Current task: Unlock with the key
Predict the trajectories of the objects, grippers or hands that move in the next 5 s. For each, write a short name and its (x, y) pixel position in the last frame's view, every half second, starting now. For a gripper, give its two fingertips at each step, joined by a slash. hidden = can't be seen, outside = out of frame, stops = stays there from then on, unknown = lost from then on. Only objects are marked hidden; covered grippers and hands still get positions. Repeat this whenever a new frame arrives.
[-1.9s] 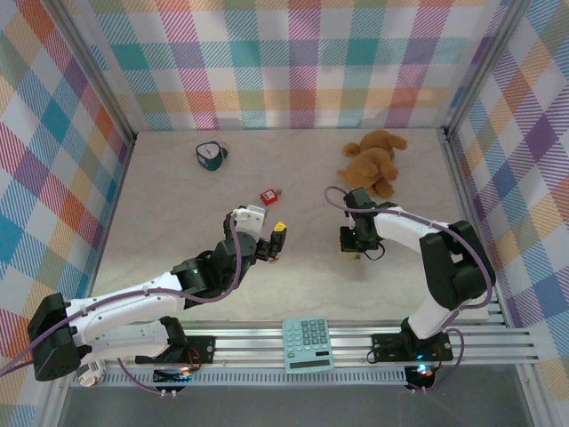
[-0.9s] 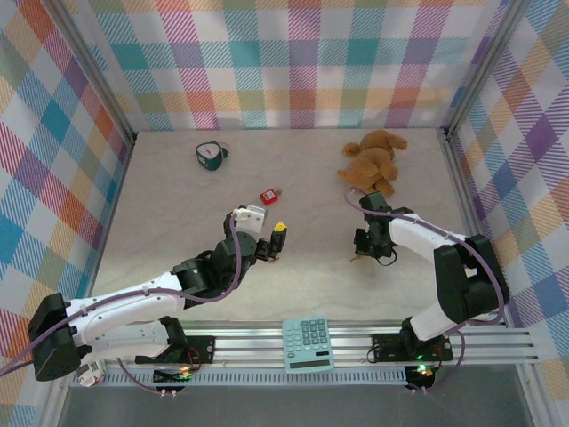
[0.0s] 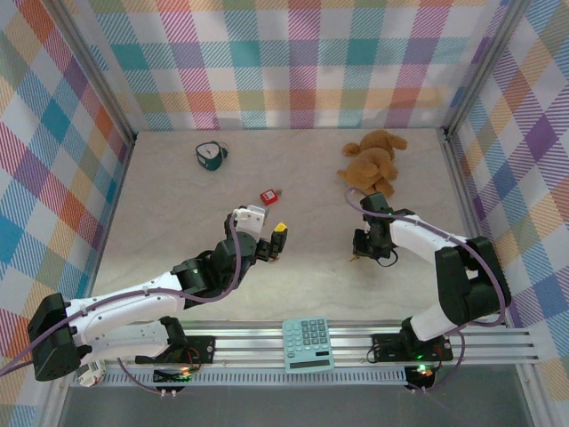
small metal key: (355, 258) (354, 258) (354, 258) (354, 258) (345, 244) (336, 229) (328, 222) (322, 224) stops
robot's left gripper: (248, 213)/(279, 223) (248, 213)/(279, 223) (248, 213)/(279, 223) (248, 213)/(279, 223) (249, 213)/(280, 223) (273, 221)/(299, 240) (303, 224)/(320, 250) (315, 221)/(326, 239) (322, 232)/(322, 234) (321, 234)/(321, 234) (317, 231)/(320, 236)
robot's right gripper: (358, 252)/(364, 253) (357, 252)/(359, 253) (357, 252)/(359, 252) (357, 253)/(360, 253) (358, 249)/(359, 249) (344, 222)/(344, 222) (329, 218)/(329, 218) (323, 220)/(324, 220) stops

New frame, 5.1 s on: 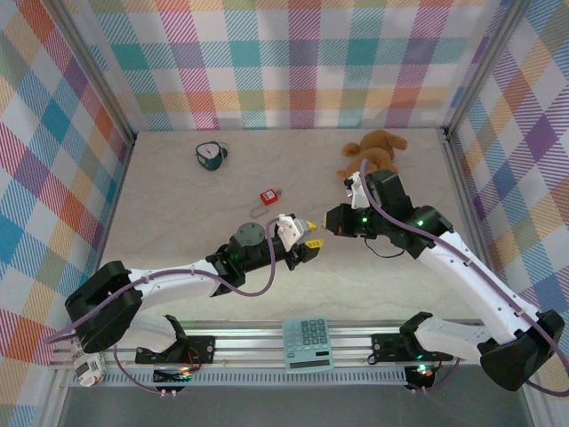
small metal key: (322, 225) (322, 225) (322, 226) (323, 228) (323, 233) (318, 234) (312, 234) (312, 235) (314, 233) (318, 230) (318, 232)
robot's left gripper: (316, 228)/(322, 240) (318, 226)/(328, 242) (323, 231)/(324, 233) (322, 233)/(322, 234) (320, 237)/(320, 237) (311, 233)/(311, 233) (308, 239)/(308, 240) (310, 238)/(310, 238) (309, 233)/(312, 240) (270, 198)/(288, 208) (255, 215)/(274, 223)
robot's right gripper: (325, 222)/(325, 222) (324, 222)/(325, 222) (324, 223)/(325, 223) (327, 223)/(328, 223) (329, 226)/(329, 226) (335, 221)/(342, 220) (316, 229)/(319, 226) (313, 231)/(315, 230) (315, 230)/(316, 229) (322, 224)/(322, 224) (322, 227)/(323, 227)

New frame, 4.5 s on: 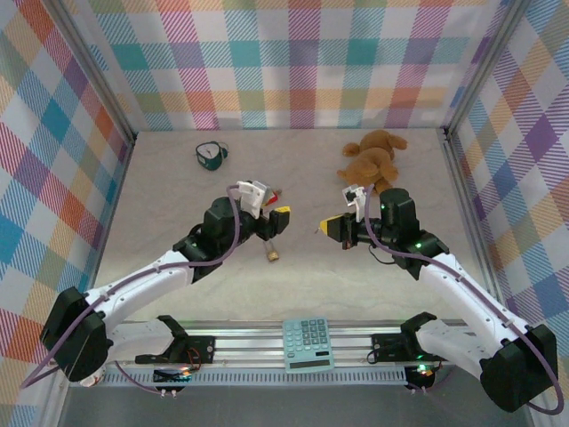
small metal key: (318, 230) (318, 232) (318, 233) (319, 233) (321, 236) (321, 236) (325, 237) stops
robot's left gripper: (269, 198)/(288, 208) (255, 215)/(274, 223) (245, 225)/(262, 233) (238, 236)/(254, 242) (245, 249)/(259, 253) (248, 251)/(263, 256) (264, 250)/(280, 255) (264, 256)/(279, 259) (264, 254)/(279, 256) stops
robot's right gripper: (322, 224)/(322, 224) (322, 227)/(323, 227) (322, 228)/(322, 228) (322, 228)/(323, 228) (324, 229)/(325, 229) (325, 229)/(325, 229) (330, 232)/(331, 232) stops

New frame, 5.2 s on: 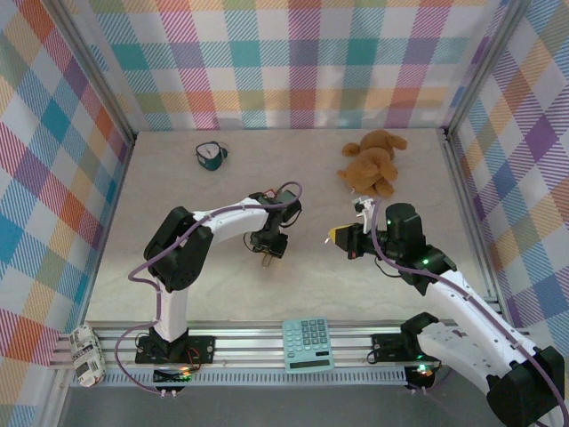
small metal key: (328, 239) (327, 240) (327, 239) (327, 237) (323, 234) (318, 232) (316, 231) hidden hidden hidden hidden
robot's left gripper: (265, 251)/(274, 254) (263, 250)/(273, 254) (265, 247)/(272, 250) (268, 235)/(274, 237) (282, 237)/(288, 242) (298, 237)/(303, 242) stops
robot's right gripper: (331, 233)/(331, 232) (330, 234)/(331, 233) (330, 234)/(330, 234) (331, 234)/(332, 233) (326, 228)/(327, 228) (319, 227)/(320, 227) (318, 225)/(319, 225) (316, 224)/(316, 224) stops

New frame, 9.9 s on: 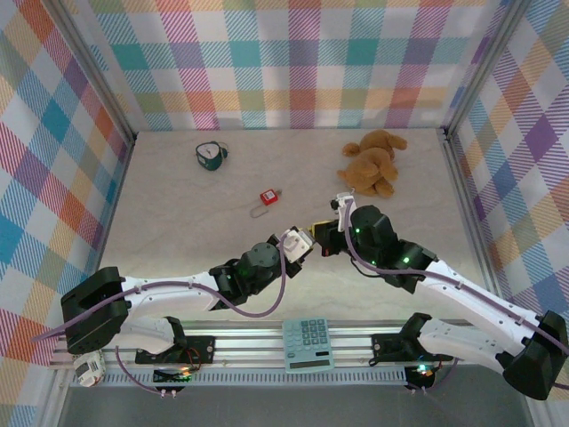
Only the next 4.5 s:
robot's left gripper: (306, 234)/(311, 239) (304, 233)/(309, 238) (305, 243)/(309, 249) (303, 248)/(307, 253) (303, 250)/(306, 256) (301, 255)/(302, 261) (303, 258)/(304, 264) stops
robot's right gripper: (314, 227)/(314, 227) (311, 229)/(311, 229) (316, 236)/(321, 234) (319, 231)/(326, 229) (317, 238)/(325, 237) (317, 245)/(320, 246) (314, 249)/(317, 250) (316, 255)/(319, 256) stops

